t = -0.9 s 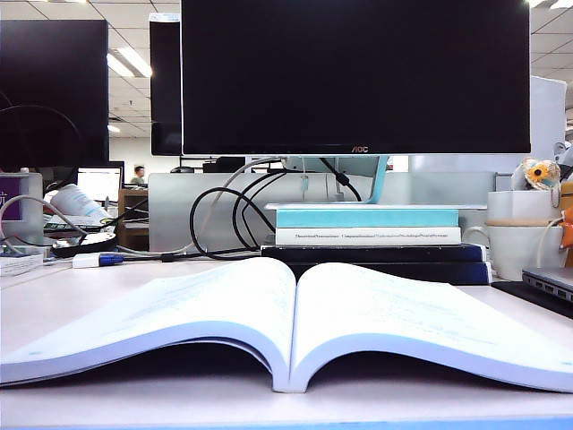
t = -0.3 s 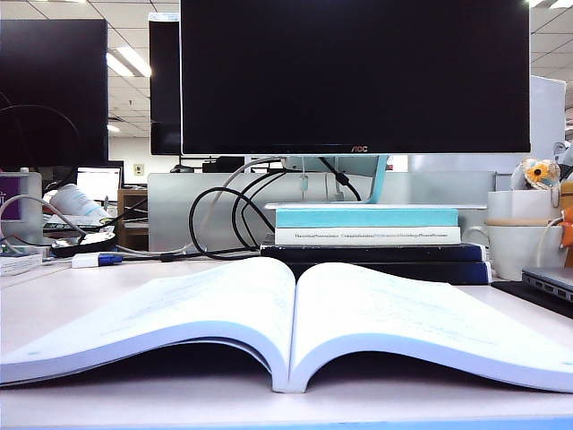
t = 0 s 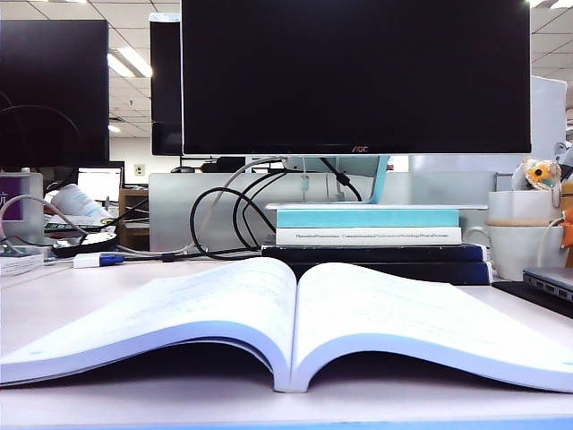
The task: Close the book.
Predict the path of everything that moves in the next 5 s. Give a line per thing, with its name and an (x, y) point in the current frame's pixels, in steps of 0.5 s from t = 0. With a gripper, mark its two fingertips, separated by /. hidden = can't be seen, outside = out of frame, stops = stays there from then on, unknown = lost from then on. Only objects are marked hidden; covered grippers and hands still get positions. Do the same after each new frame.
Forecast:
thick book with blue cover: (293, 321) (293, 321) (293, 321) (293, 321) (293, 321) (293, 321) (293, 321) (293, 321) (293, 320) (303, 311) (372, 264)
robot's left gripper: outside outside outside (35, 59)/(35, 59) (154, 173)/(154, 173) (176, 331)/(176, 331) (197, 330)/(197, 330) (220, 369)/(220, 369) (231, 384)/(231, 384) (237, 337)/(237, 337) (359, 164)/(359, 164)
robot's right gripper: outside outside (539, 45)/(539, 45) (502, 76)/(502, 76) (505, 95)/(505, 95) (500, 87)/(500, 87) (500, 88)/(500, 88) (499, 85)/(499, 85) stops

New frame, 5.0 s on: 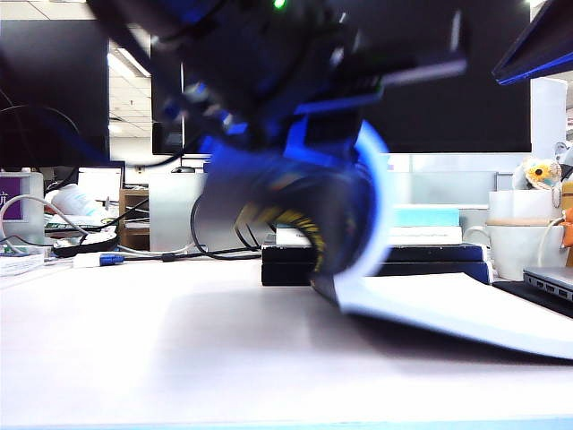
thick book with blue cover: (376, 262) (432, 304) (450, 317) stops
robot's left gripper: (362, 160)/(362, 160) (403, 120)/(403, 120) (236, 1)/(236, 1) outside outside outside outside outside outside outside outside
robot's right gripper: (498, 83)/(498, 83) (499, 86)/(499, 86) (512, 103)/(512, 103) (555, 78)/(555, 78) outside outside outside outside outside outside outside

